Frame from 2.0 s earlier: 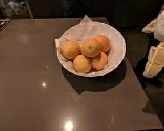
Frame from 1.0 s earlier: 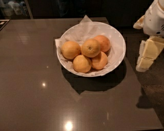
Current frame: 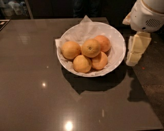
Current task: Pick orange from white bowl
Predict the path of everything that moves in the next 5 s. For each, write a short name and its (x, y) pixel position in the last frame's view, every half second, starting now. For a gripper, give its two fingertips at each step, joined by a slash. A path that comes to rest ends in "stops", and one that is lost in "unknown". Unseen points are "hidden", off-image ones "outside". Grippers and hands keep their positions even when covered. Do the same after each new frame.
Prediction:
yellowish orange: (91, 48) (91, 48) (91, 48) (91, 48) (91, 48) (91, 48) (91, 48) (91, 48) (91, 48) (95, 48) (98, 51)
robot gripper: (130, 65)/(124, 23) (118, 63)/(111, 23) (108, 60)/(104, 29) (105, 58)/(101, 32) (102, 58)/(98, 34) (100, 59)/(96, 36) (98, 59)/(94, 37) (98, 57)/(95, 38) (98, 56)/(95, 39) (101, 55)/(98, 38) (103, 53)/(100, 39)

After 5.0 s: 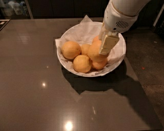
yellowish orange: (98, 51) (98, 51) (98, 51) (98, 54) (98, 65) stops
robot gripper: (103, 53)/(100, 39) (103, 53)/(100, 39) (103, 53)/(100, 39) (103, 56)/(100, 35) (106, 62)/(101, 21) (105, 63)/(101, 22) (100, 64)/(99, 23) (91, 62)/(94, 23) (90, 60)/(93, 23) (91, 57)/(95, 21) (99, 49)/(103, 17)

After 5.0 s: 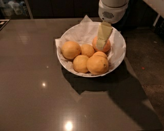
robot gripper: (99, 49)/(103, 17) (101, 47)/(105, 18) (102, 44)/(108, 19) (103, 42)/(109, 21) (102, 42)/(108, 24) (102, 44)/(107, 27) (102, 45)/(107, 29) (100, 46)/(106, 31) (98, 48)/(105, 34) (97, 49)/(104, 36) (97, 50)/(104, 37)

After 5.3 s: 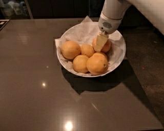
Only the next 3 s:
reddish orange: (101, 45) (101, 44) (101, 44) (98, 40) (95, 36) (93, 37) (89, 36)
robot gripper: (97, 51)/(104, 38) (98, 50)/(104, 39) (98, 49)/(104, 38) (95, 46)/(101, 34) (92, 42)/(98, 30) (90, 44)/(97, 31) (86, 43)/(93, 29)

